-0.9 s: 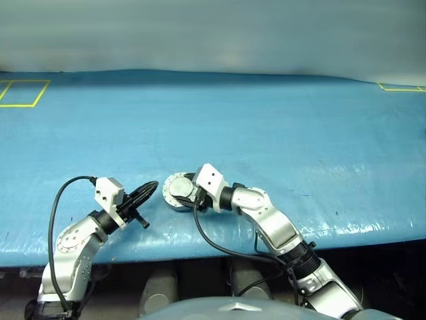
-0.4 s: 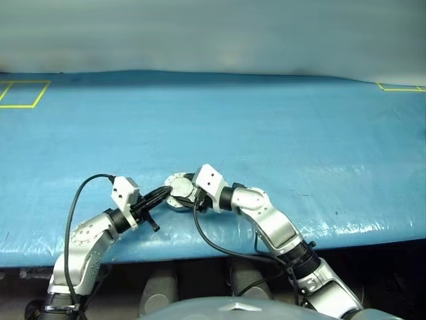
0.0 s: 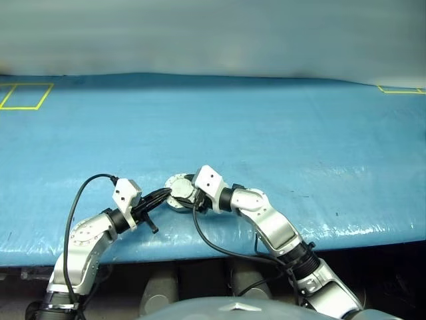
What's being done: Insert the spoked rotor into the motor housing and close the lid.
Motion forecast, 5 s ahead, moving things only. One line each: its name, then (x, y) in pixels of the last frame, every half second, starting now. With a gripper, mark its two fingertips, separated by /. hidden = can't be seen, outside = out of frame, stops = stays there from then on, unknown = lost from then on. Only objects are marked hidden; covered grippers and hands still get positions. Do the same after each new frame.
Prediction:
round silver motor housing with lid: (183, 193) (183, 193) (183, 193) (184, 193) (184, 193) (184, 191) (185, 188) (186, 184) (193, 156) (185, 152) (176, 162)
left gripper: (169, 188)/(172, 190) (169, 189)/(172, 191) (166, 192)/(168, 194) (166, 192)/(168, 194) (166, 192)/(168, 193) (164, 189)/(167, 191) (162, 186)/(164, 187) (159, 183)/(162, 183) (164, 173)/(172, 173) (171, 165)/(179, 160) (176, 162)/(181, 152)
right gripper: (174, 198)/(184, 176) (174, 198)/(184, 177) (174, 198)/(184, 177) (185, 191)/(198, 178) (196, 183)/(211, 178) (198, 184)/(204, 184) (198, 183)/(203, 184) (198, 182)/(201, 185) (206, 157)/(209, 162) (201, 154)/(204, 159) (192, 162)/(196, 167)

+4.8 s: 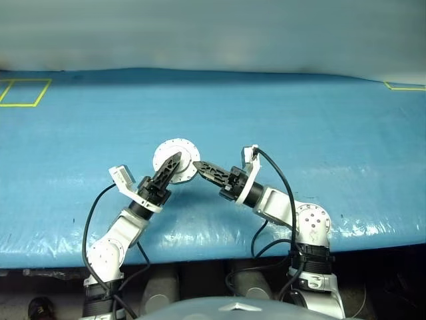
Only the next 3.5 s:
round silver motor housing with lid: (176, 161) (176, 164) (167, 166) (130, 165) (92, 163) (88, 167) stops
left gripper: (176, 162)/(181, 152) (176, 162)/(180, 152) (168, 161)/(172, 152) (129, 158)/(132, 149) (90, 154)/(93, 146) (112, 162)/(116, 165) (154, 165)/(169, 180) (170, 164)/(190, 184)
right gripper: (193, 162)/(196, 167) (191, 161)/(195, 168) (189, 160)/(193, 168) (190, 160)/(194, 167) (191, 159)/(196, 165) (203, 166)/(211, 164) (217, 176)/(229, 162) (222, 178)/(236, 161)

